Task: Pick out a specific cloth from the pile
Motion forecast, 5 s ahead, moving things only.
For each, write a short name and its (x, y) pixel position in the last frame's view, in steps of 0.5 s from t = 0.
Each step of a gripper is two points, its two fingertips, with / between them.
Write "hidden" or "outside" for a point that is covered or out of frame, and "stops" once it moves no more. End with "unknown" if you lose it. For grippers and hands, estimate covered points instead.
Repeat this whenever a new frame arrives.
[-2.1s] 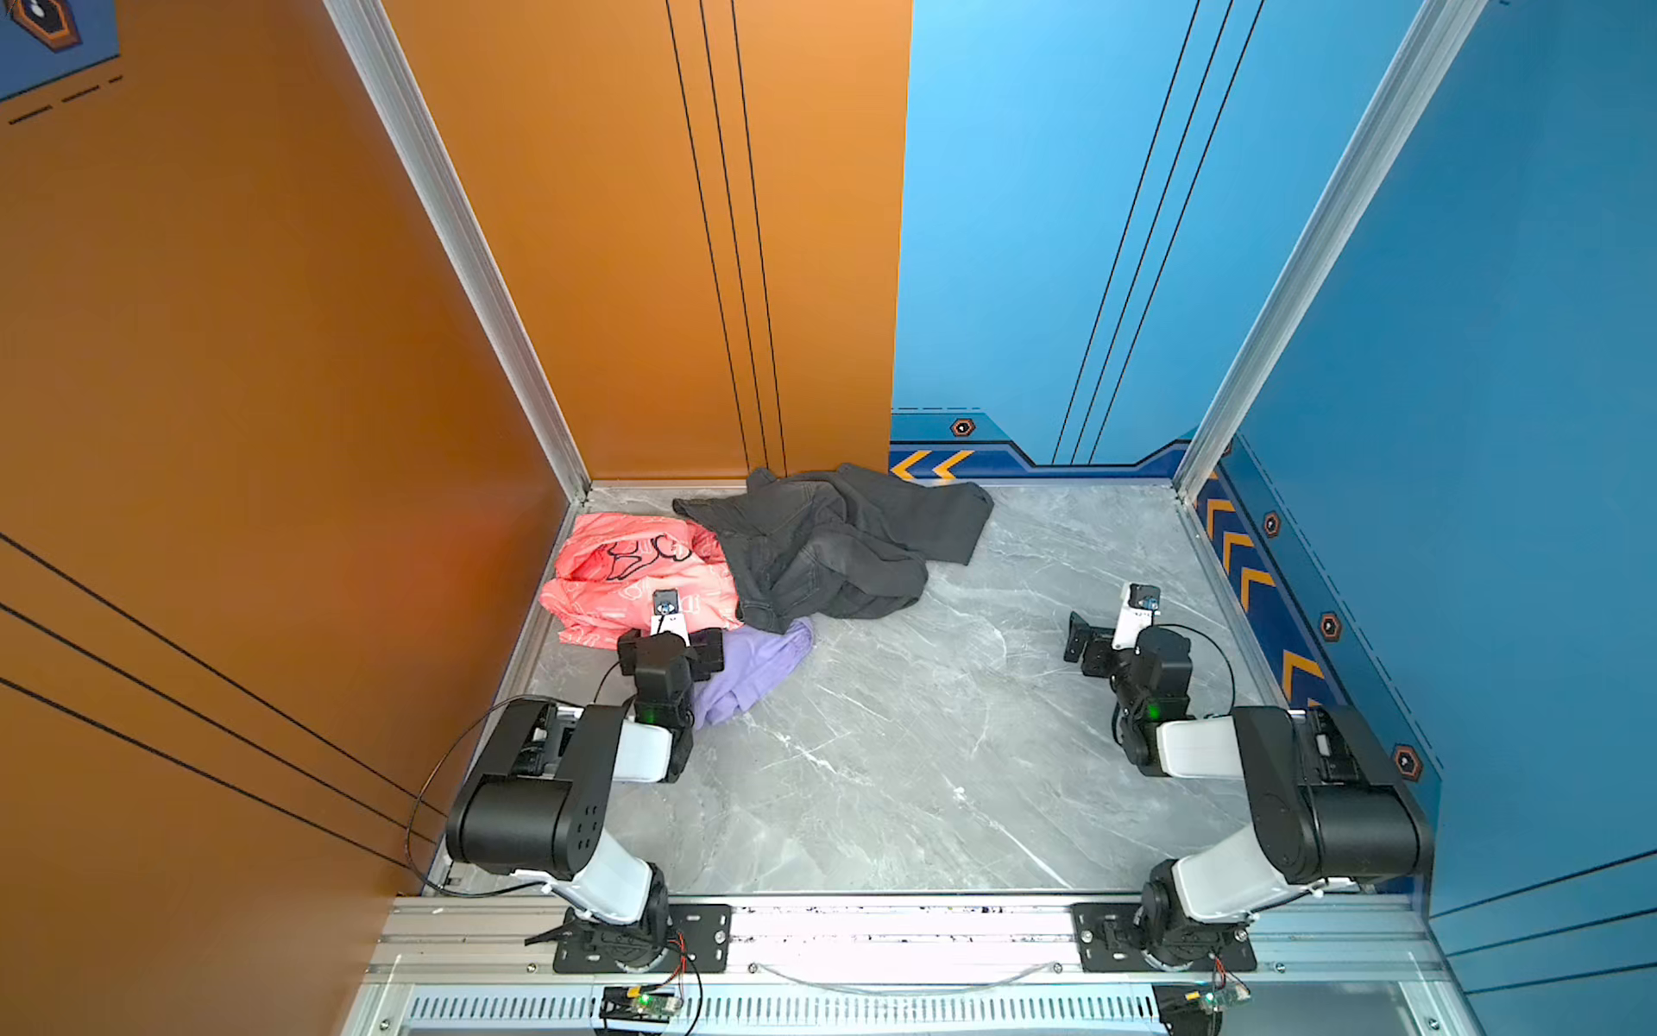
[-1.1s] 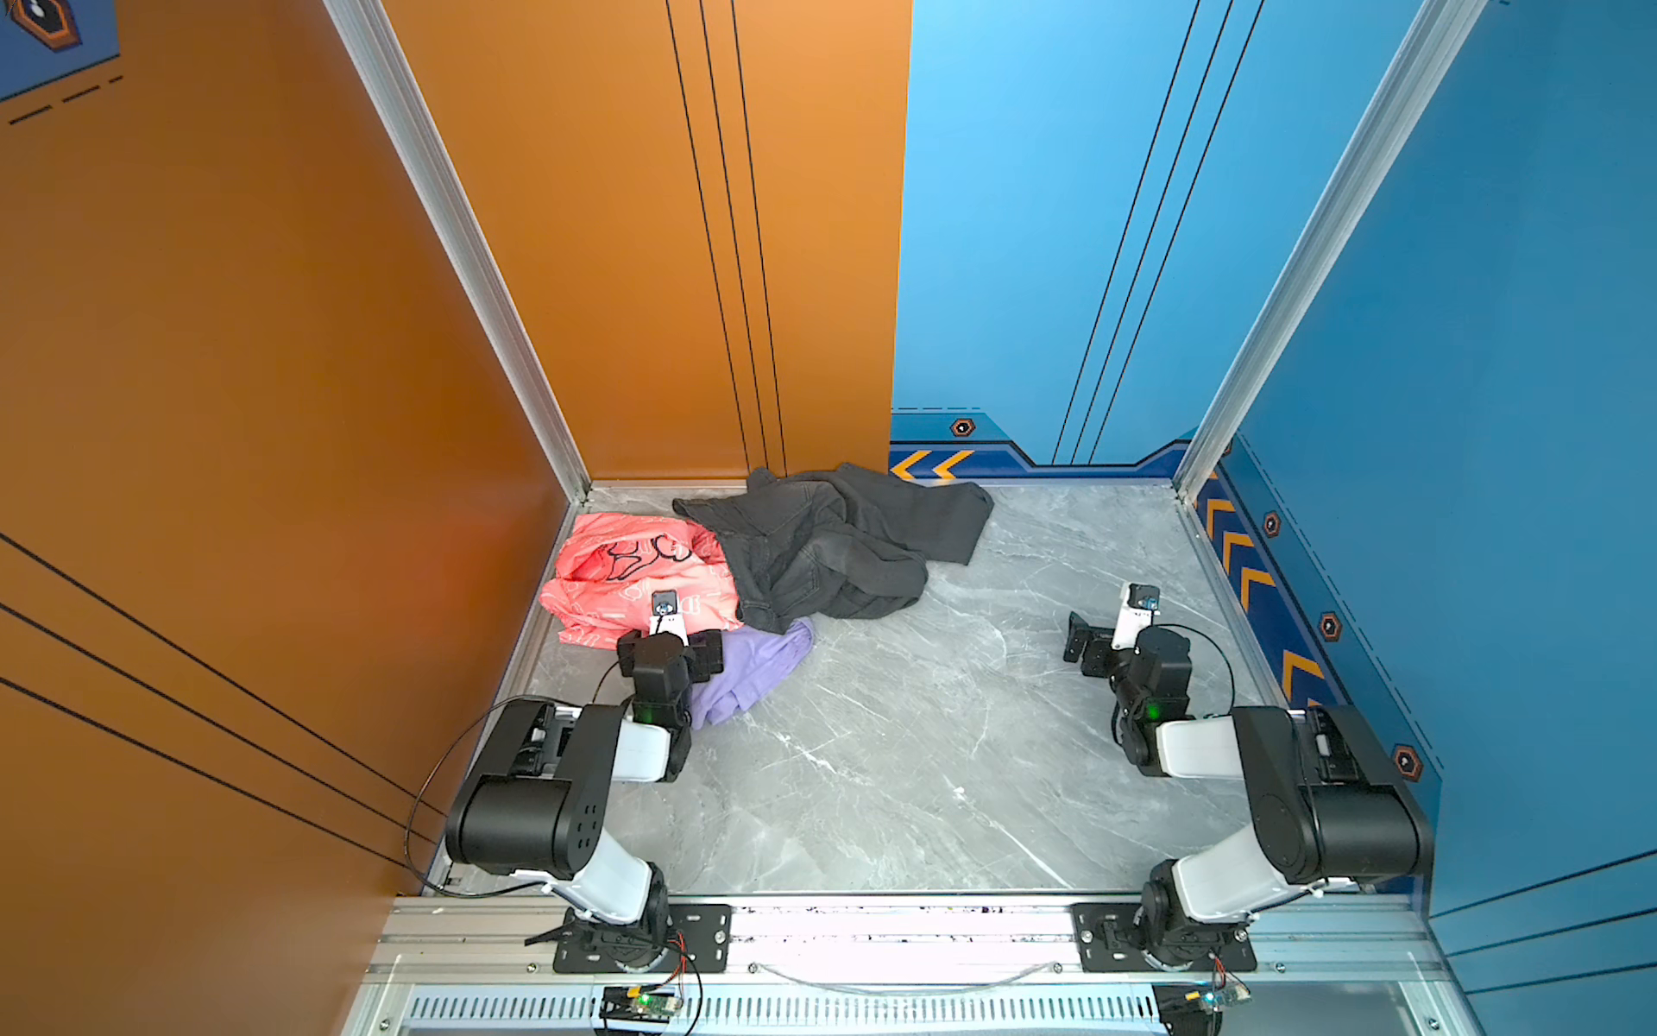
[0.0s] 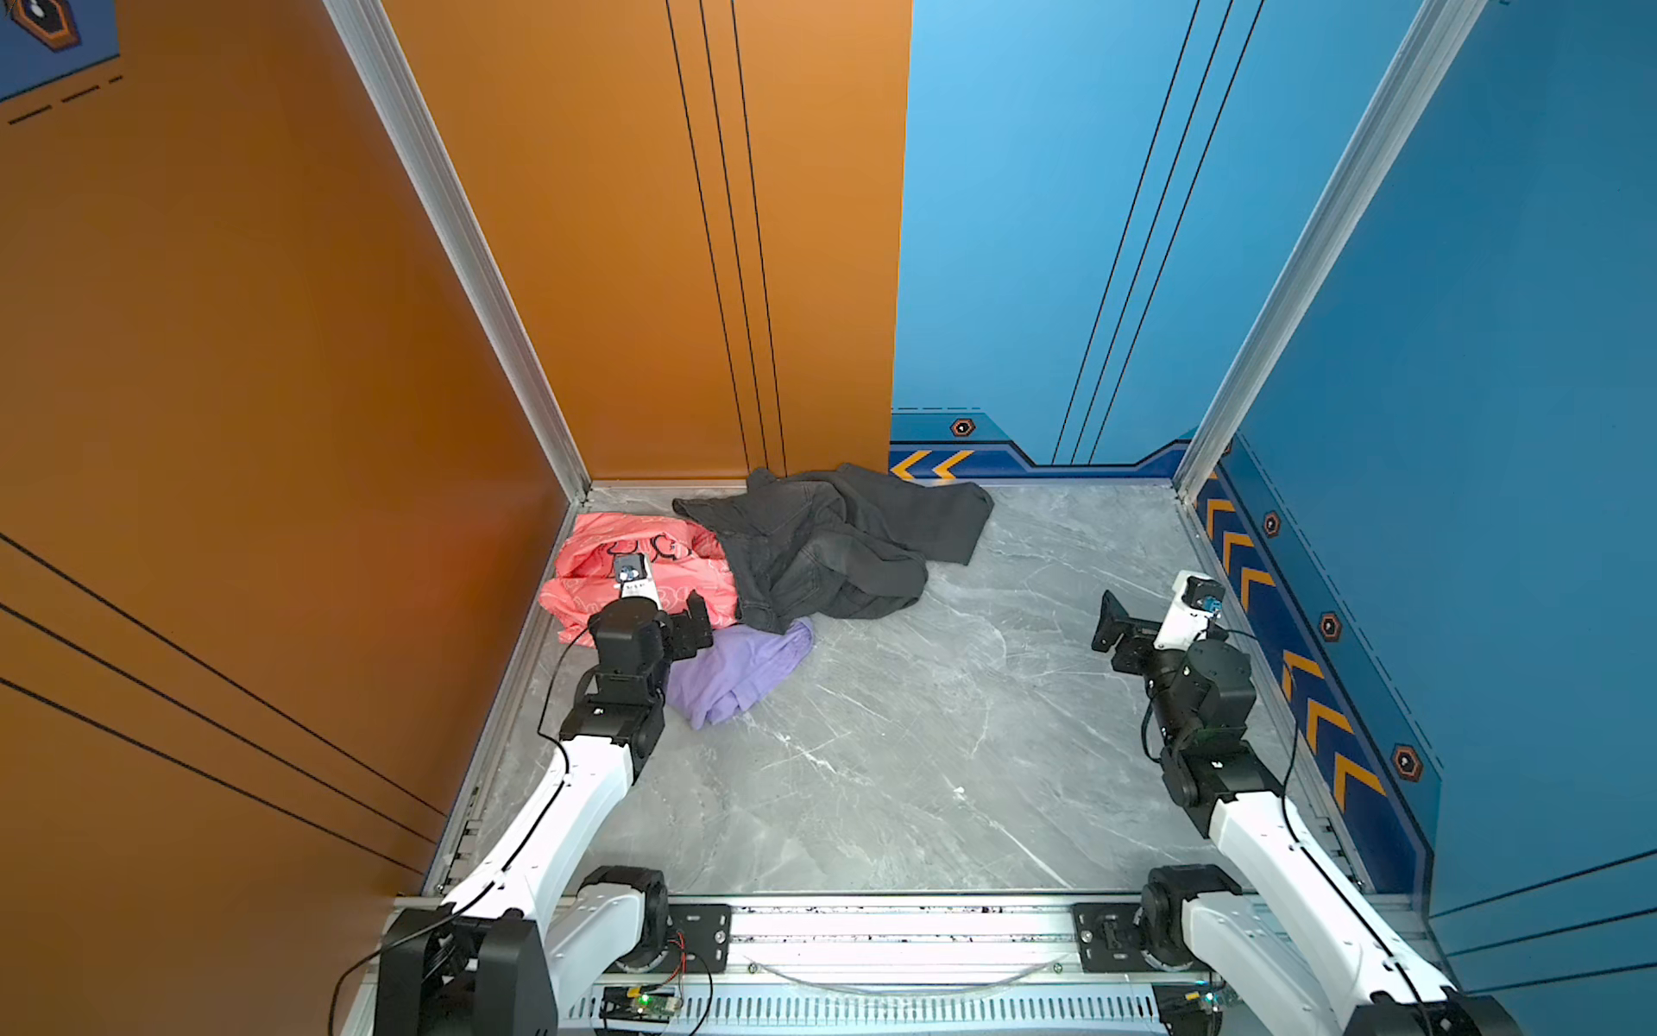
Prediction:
purple cloth: (743, 663) (743, 663) (743, 663) (743, 663) (736, 651) (730, 626) (756, 613) (800, 620) (818, 628) stops
coral pink printed cloth: (634, 578) (634, 578) (634, 578) (634, 578) (634, 578) (637, 580) (638, 595) (639, 613) stops
robot's left gripper: (627, 604)/(693, 593) (661, 661)/(717, 641) (690, 691)/(733, 675) (718, 685)/(721, 684) (716, 634)/(716, 634) (719, 575)/(719, 575) (756, 520)/(757, 520) (814, 483)/(815, 483) (844, 527)/(845, 527) stops
robot's right gripper: (1106, 595)/(1178, 607) (1067, 590)/(1136, 596) (1024, 596)/(1091, 594) (1018, 598)/(1085, 593) (1018, 582)/(1087, 575) (994, 586)/(1063, 570) (939, 599)/(1001, 563) (912, 598)/(972, 554) (911, 601)/(971, 556) (869, 617)/(919, 571) (840, 588)/(881, 550)

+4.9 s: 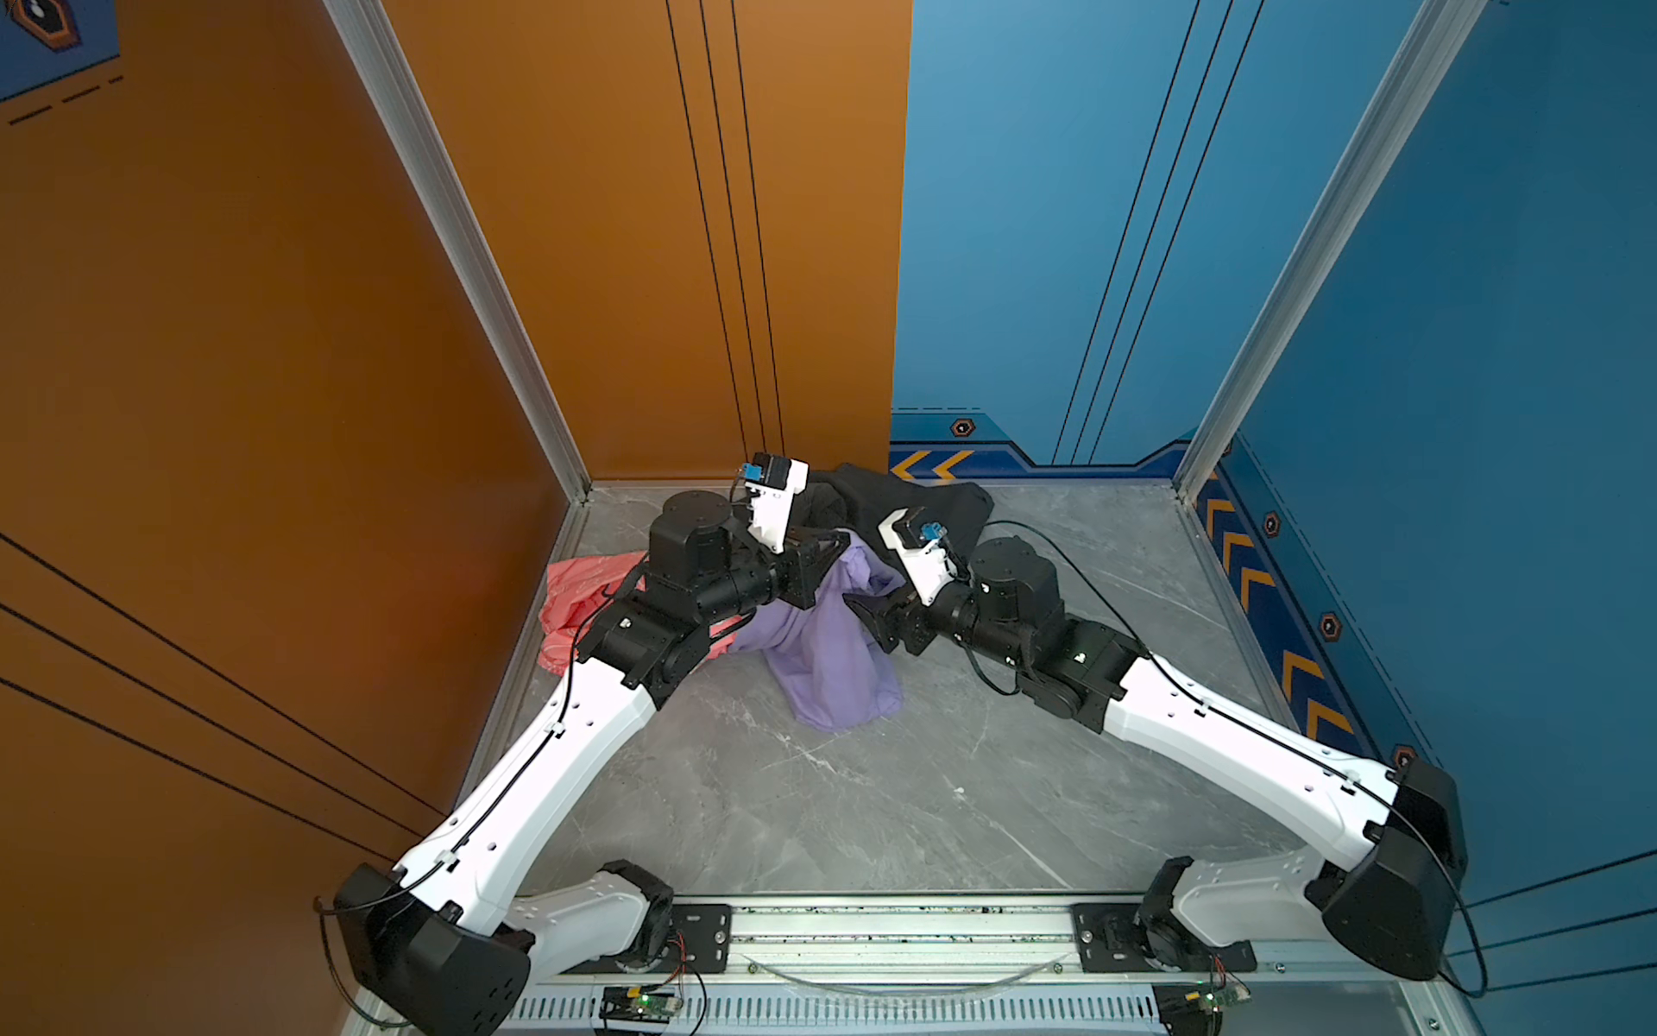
purple cloth: (826, 637) (826, 637) (831, 629) (857, 578) (989, 539) (1122, 513) (1083, 514) (1087, 591) (1087, 596) (1087, 598) (1101, 600)
robot's left gripper: (848, 535)/(848, 535) (841, 535)/(853, 539) (762, 523)/(820, 538) (738, 522)/(797, 534) (737, 533)/(795, 543) (738, 536)/(796, 544) (732, 544)/(790, 551) (723, 549)/(781, 554) (700, 570)/(760, 569) stops
robot's right gripper: (845, 597)/(890, 554) (846, 564)/(848, 563) (851, 535)/(854, 532) (884, 451)/(887, 449) (1069, 366)/(1073, 365) (1190, 316)/(1193, 316) (1154, 390)/(1157, 391) (1192, 544)/(1267, 571) (1136, 501)/(1210, 526) (1029, 543)/(1093, 543) (1067, 595)/(1128, 589)

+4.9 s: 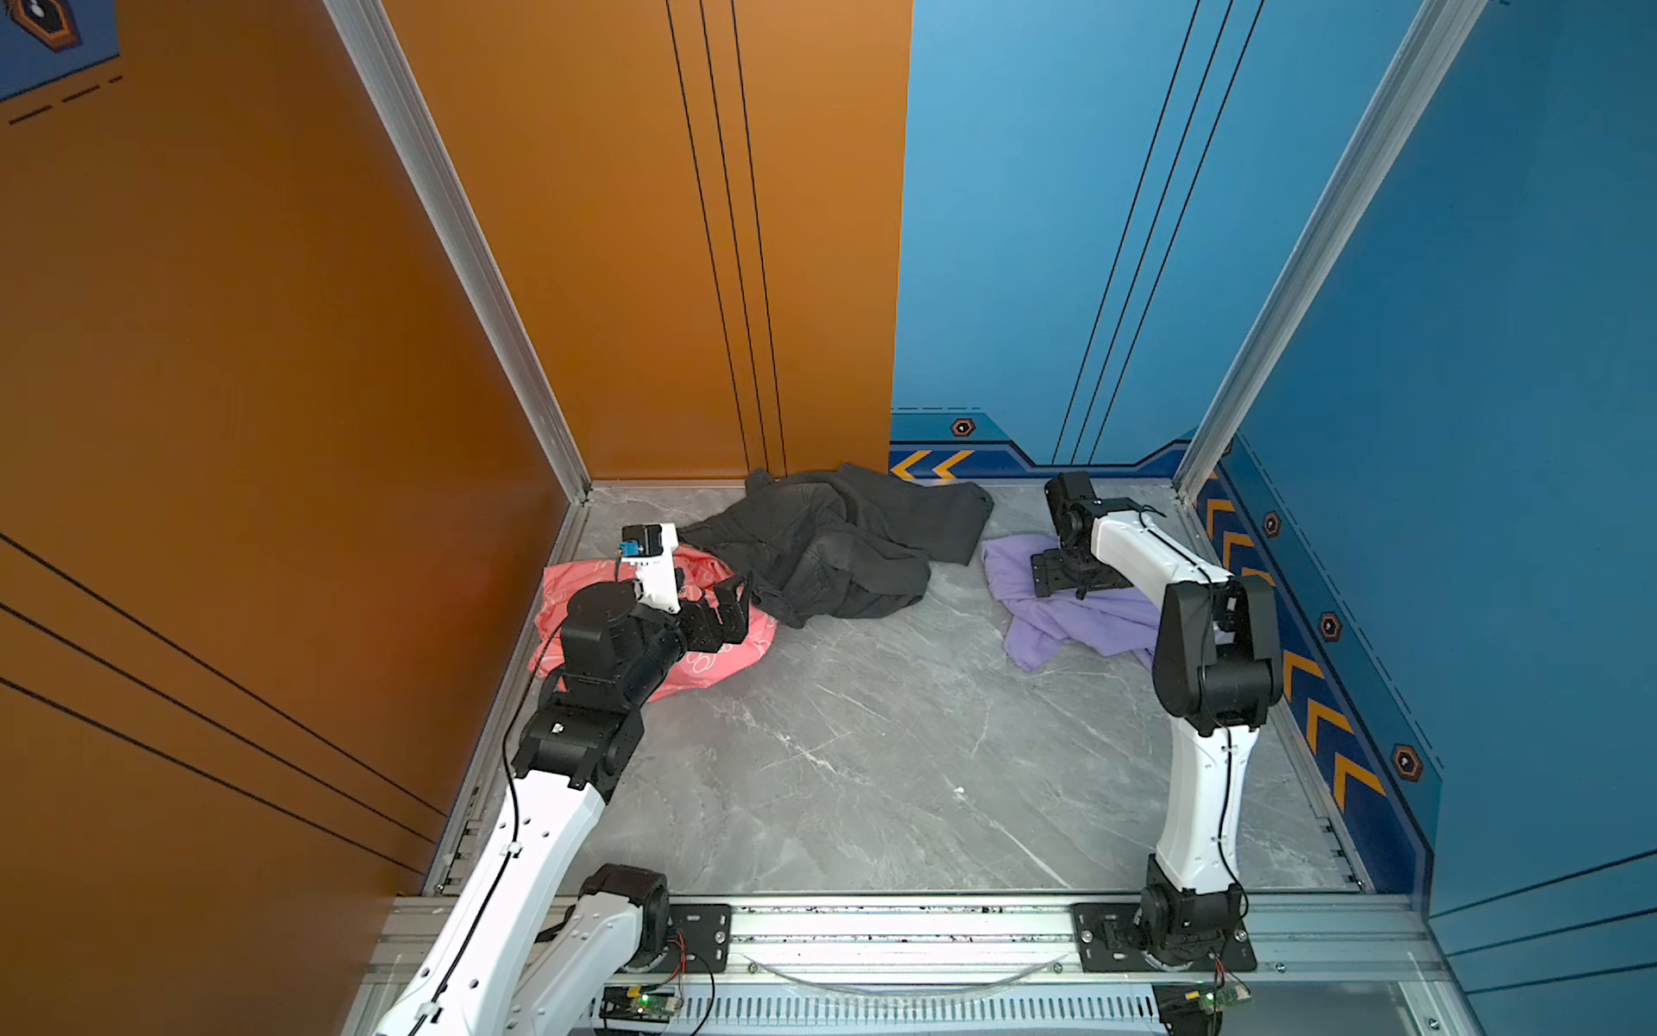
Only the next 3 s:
purple cloth: (1090, 598) (1134, 603) stops
robot's left gripper: (687, 570)/(750, 573) (685, 577)/(748, 579) (641, 616)/(707, 605) (599, 642)/(666, 620) (615, 643)/(679, 629) (644, 629)/(706, 624) (641, 625)/(703, 620)
robot's right gripper: (1052, 588)/(1113, 581) (1093, 600)/(1156, 607) (1099, 500)/(1170, 516) (1118, 608)/(1186, 628) (1095, 635)/(1159, 647) (1089, 607)/(1149, 616) (1067, 618)/(1126, 622)

